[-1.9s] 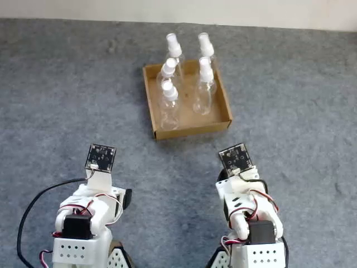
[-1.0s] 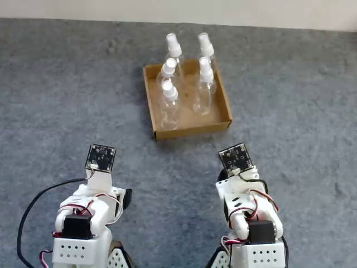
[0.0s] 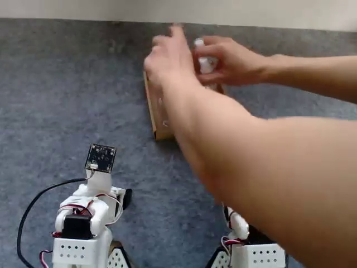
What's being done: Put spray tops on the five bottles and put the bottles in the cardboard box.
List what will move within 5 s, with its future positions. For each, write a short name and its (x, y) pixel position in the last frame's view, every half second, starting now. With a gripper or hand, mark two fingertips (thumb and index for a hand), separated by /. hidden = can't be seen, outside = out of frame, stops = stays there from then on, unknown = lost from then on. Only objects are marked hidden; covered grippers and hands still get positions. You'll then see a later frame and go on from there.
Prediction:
white spray top: hidden hidden (155, 59) hidden hidden hidden (136, 74) (130, 67) (126, 61) stops
white spray top: hidden hidden hidden (108, 82) (109, 115) (101, 118) (107, 124) stops
white spray top: hidden hidden hidden hidden hidden (110, 121) (121, 141) (123, 146) stops
white spray top: (202, 55) (214, 41) (236, 39) (266, 118) hidden (219, 80) (210, 76) (244, 95) (272, 116) (267, 129) (258, 140)
white spray top: (206, 69) (216, 47) (244, 42) (267, 124) hidden (221, 85) (223, 85) hidden hidden hidden hidden
clear plastic bottle: (170, 112) hidden hidden (147, 171) (137, 176) stops
clear plastic bottle: hidden hidden hidden hidden hidden (161, 92) (162, 93) (170, 92) (172, 97) (165, 114) (164, 135)
clear plastic bottle: hidden hidden hidden (182, 96) hidden (185, 111) hidden hidden hidden (180, 162) (182, 162)
clear plastic bottle: hidden hidden (192, 79) (188, 86) (185, 86) (184, 87) hidden hidden hidden hidden hidden
clear plastic bottle: (204, 96) (210, 96) (214, 93) (205, 97) hidden (205, 99) (210, 103) (231, 115) (241, 130) (235, 140) (233, 142)
hand on the left: (189, 59)/(176, 27) (167, 55)/(150, 33) (141, 52)/(122, 37) (107, 77)/(90, 70) (99, 104)/(82, 98) (102, 113)/(89, 116) (185, 106)/(165, 70) (187, 134)/(168, 116) (176, 133)/(160, 122) (181, 98)/(165, 66) outside
hand on the right: (199, 78)/(194, 53) (199, 53)/(203, 32) (219, 41)/(218, 37) (235, 110)/(238, 119) (172, 95)/(165, 86) (198, 97)/(191, 82) (202, 89)/(203, 72) (228, 109)/(234, 94) (248, 128)/(256, 117) (247, 130)/(255, 124) outside

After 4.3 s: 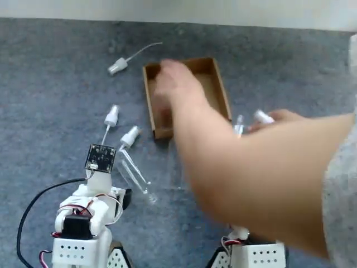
white spray top: (271, 124) (261, 136) (252, 147) (250, 150) stops
clear plastic bottle: (166, 106) (164, 127) (163, 147) (162, 151) stops

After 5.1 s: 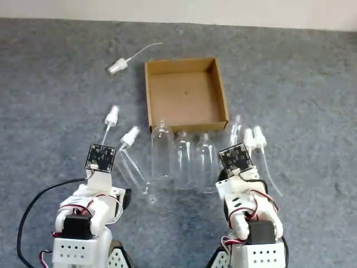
clear plastic bottle: (232, 143) (232, 143) (232, 143) (232, 143) (232, 143) (232, 143) (232, 143) (231, 143) (235, 144) (255, 144) (276, 145)
right gripper: (235, 179)/(226, 181) (235, 179)/(226, 181) (235, 179)/(226, 181) (235, 179)/(226, 181) (235, 179)/(226, 181) (248, 178)/(239, 180) (261, 151)/(251, 154) (250, 145)/(235, 146) (245, 140)/(226, 141) (266, 143)/(246, 145) (286, 146)/(266, 149)

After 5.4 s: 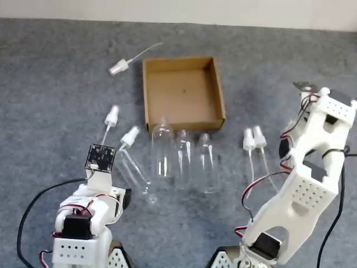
white spray top: (250, 150) (249, 151) (248, 152) (248, 153) (238, 153) (223, 149) (219, 149) stops
white spray top: (262, 147) (260, 147) (259, 148) (258, 149) hidden (230, 150) (232, 151) (233, 152) (217, 140) (201, 127) hidden
left gripper: (106, 184)/(115, 186) (106, 184)/(115, 186) (106, 184)/(115, 186) (106, 184)/(115, 186) (106, 184)/(115, 186) (106, 184)/(115, 186) (106, 184)/(115, 186) (106, 184)/(115, 186) (76, 185)/(86, 185) (46, 186)/(55, 185) (44, 189)/(52, 188)
right gripper: (303, 149)/(282, 152) (290, 146)/(266, 149) (277, 143)/(251, 147) (264, 141)/(235, 145) (255, 142)/(232, 146) (254, 128)/(234, 130) (248, 130)/(232, 132) (240, 139)/(228, 140) (222, 127)/(211, 129) (193, 111)/(181, 114) (142, 104)/(130, 109)

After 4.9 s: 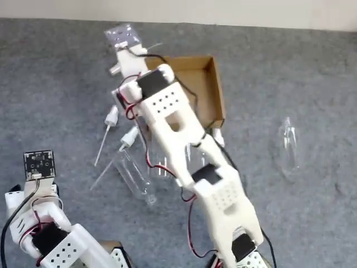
white spray top: (220, 150) (220, 150) (220, 150) (220, 150) (222, 149) (228, 147) (206, 143) (139, 137) (143, 143) stops
left gripper: (44, 189)/(52, 188) (44, 189)/(52, 188) (45, 190)/(54, 189) (56, 190)/(65, 190) (60, 189)/(69, 190) stops
right gripper: (142, 104)/(131, 108) (142, 104)/(127, 110) (213, 105)/(200, 109) (234, 128)/(221, 130) (228, 136)/(215, 139) (231, 136)/(220, 138) (209, 131)/(198, 133) (142, 124)/(132, 128) (146, 126)/(133, 131) (229, 124)/(215, 125) (304, 138)/(289, 135)

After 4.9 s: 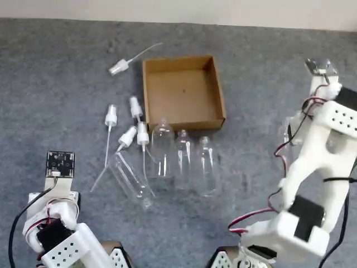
white spray top: (110, 125) (110, 125) (110, 125) (110, 125) (110, 125) (110, 125) (110, 125) (110, 125) (91, 125) hidden hidden
clear plastic bottle: (289, 147) (289, 147) (289, 147) (282, 147) (280, 152) (277, 160) (277, 160) (277, 160) (283, 163) stops
left gripper: (61, 190)/(70, 192) (62, 192)/(71, 193) (62, 192)/(71, 193) (62, 191)/(71, 192) (67, 172)/(78, 175) (93, 124)/(106, 127) (103, 118)/(116, 121) (108, 114)/(119, 117) (90, 114)/(101, 117) (85, 144)/(96, 147) (101, 157)/(111, 161)
right gripper: (304, 136)/(289, 134) (306, 144)/(287, 141) (301, 145)/(280, 144) (293, 151)/(272, 153) (289, 158)/(269, 161) (286, 166)/(266, 172) (286, 166)/(266, 172) (286, 166)/(266, 172) (291, 169)/(271, 174) (293, 170)/(273, 175) (292, 167)/(272, 172)

